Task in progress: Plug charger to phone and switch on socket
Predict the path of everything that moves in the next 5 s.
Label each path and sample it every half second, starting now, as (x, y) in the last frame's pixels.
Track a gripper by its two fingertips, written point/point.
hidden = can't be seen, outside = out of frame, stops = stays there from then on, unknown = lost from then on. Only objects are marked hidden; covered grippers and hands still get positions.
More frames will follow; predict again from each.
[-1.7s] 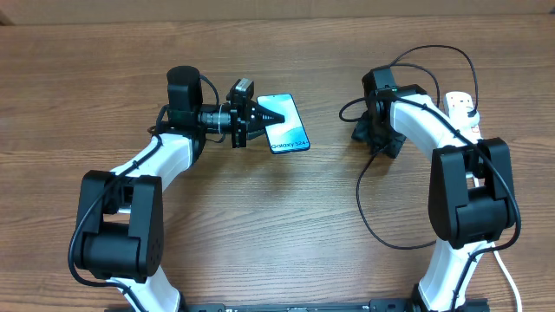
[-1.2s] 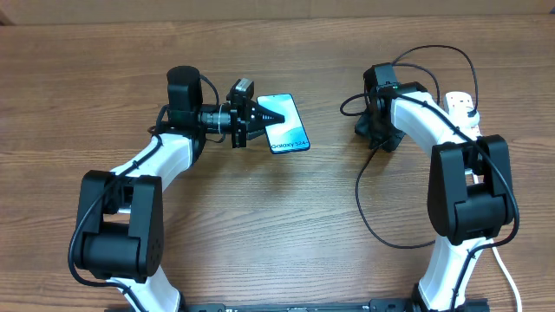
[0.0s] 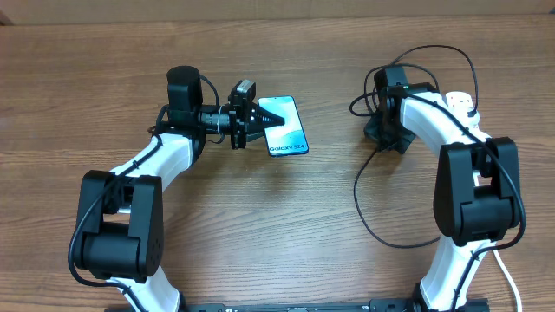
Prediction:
Galaxy smartphone: (283, 126) (274, 119) (269, 104) (284, 102) (293, 107) (293, 107) (293, 108) (286, 104) (241, 91) (205, 87) (205, 92)
black charging cable: (410, 137) (409, 140) (405, 144) (398, 149) stops
robot's left gripper: (283, 123)/(283, 123) (271, 116)/(271, 116) (265, 93)/(265, 93) (294, 106)/(294, 106) (295, 106)/(295, 106) (295, 107)/(295, 107) (295, 108)/(295, 108) (294, 108)/(294, 108) (232, 84)/(232, 84) (207, 90)/(207, 90) (207, 91)/(207, 91)
robot's right gripper: (384, 145)/(384, 145) (361, 153)/(361, 153) (320, 200)/(320, 200) (296, 203)/(296, 203) (300, 192)/(300, 192) (301, 185)/(301, 185) (302, 179)/(302, 179) (301, 176)/(301, 176) (283, 179)/(305, 172) (282, 193)/(303, 186) (284, 184)/(300, 179)

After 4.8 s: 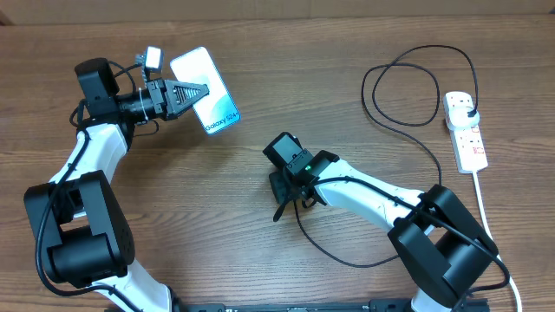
Galaxy smartphone: (205, 90) (206, 94) (207, 97) (226, 101) (245, 106) (253, 108) (253, 108) stops
robot's left gripper: (207, 90)/(207, 90) (207, 92)/(207, 92) (208, 95)/(208, 95) (231, 99)/(231, 99) (254, 107)/(254, 106) (254, 106)/(254, 106) (254, 106)/(254, 106) (258, 108)/(258, 108) stops
robot's right gripper: (279, 187)/(299, 180) (296, 186)/(297, 185) (293, 189)/(293, 189) (278, 194)/(278, 194) (273, 199)/(273, 199) (282, 191)/(282, 191) (279, 192)/(279, 192) stops

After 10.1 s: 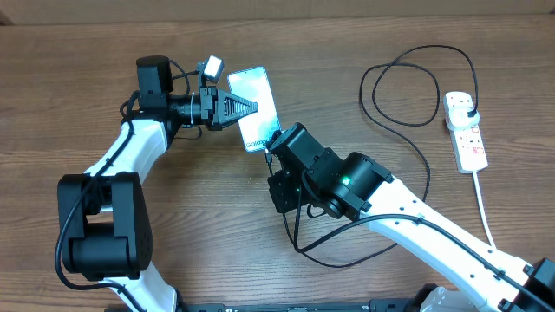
Galaxy smartphone: (254, 109) (255, 109) (255, 109) (254, 109) (255, 110) (255, 110) (254, 108) (252, 106) (262, 104) (278, 103) (280, 120)
robot's left gripper: (256, 107)/(256, 107) (256, 107)/(256, 107) (256, 107)/(256, 107) (256, 107)/(256, 107) (257, 108)/(257, 108) (257, 107)/(257, 107) (257, 107)/(257, 107) (255, 106)/(255, 106) (255, 109)/(255, 109) (274, 115)/(274, 115) (316, 135)/(316, 135)
robot's right gripper: (277, 188)/(277, 188) (276, 187)/(276, 187) (274, 187)/(274, 187) (276, 183)/(276, 183) (266, 183)/(283, 174) (263, 171)/(279, 163) (266, 168)/(272, 165) (264, 161)/(265, 160) (264, 160)/(265, 160) (245, 146)/(288, 125) (354, 160)/(414, 145)

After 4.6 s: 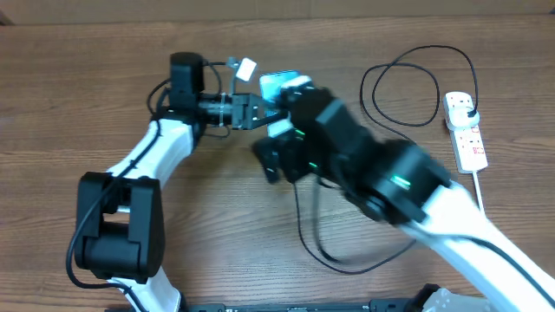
Galaxy smartphone: (282, 103) (280, 124) (278, 146) (276, 163) (275, 161) (278, 158) stops
robot's left gripper: (286, 112)/(286, 112) (301, 142)/(301, 142) (272, 152)/(273, 151) (273, 163)/(279, 160) (266, 162)/(276, 158) (263, 156)/(274, 154) (247, 147)/(276, 142) (189, 91)/(231, 91) (107, 126)/(171, 125) (104, 130)/(168, 129) (104, 130)/(168, 129)
robot's right gripper: (260, 148)/(307, 125) (361, 157)/(422, 145) (315, 134)/(370, 133) (382, 123)/(428, 152) (412, 115)/(451, 153) (412, 104)/(450, 141) (456, 108)/(478, 140) (508, 126)/(508, 126) (485, 132)/(485, 132) (481, 127)/(481, 127) (474, 129)/(474, 129)

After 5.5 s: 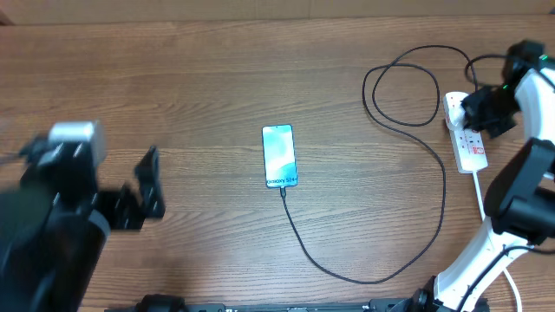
robot's left gripper: (81, 158)/(152, 156) (28, 283)/(114, 283) outside outside outside (105, 200)/(168, 201) (142, 174)/(192, 178) (143, 175)/(192, 179) (151, 189)/(196, 189) stops
robot's right gripper: (472, 121)/(472, 121) outside outside outside outside outside outside outside outside outside outside

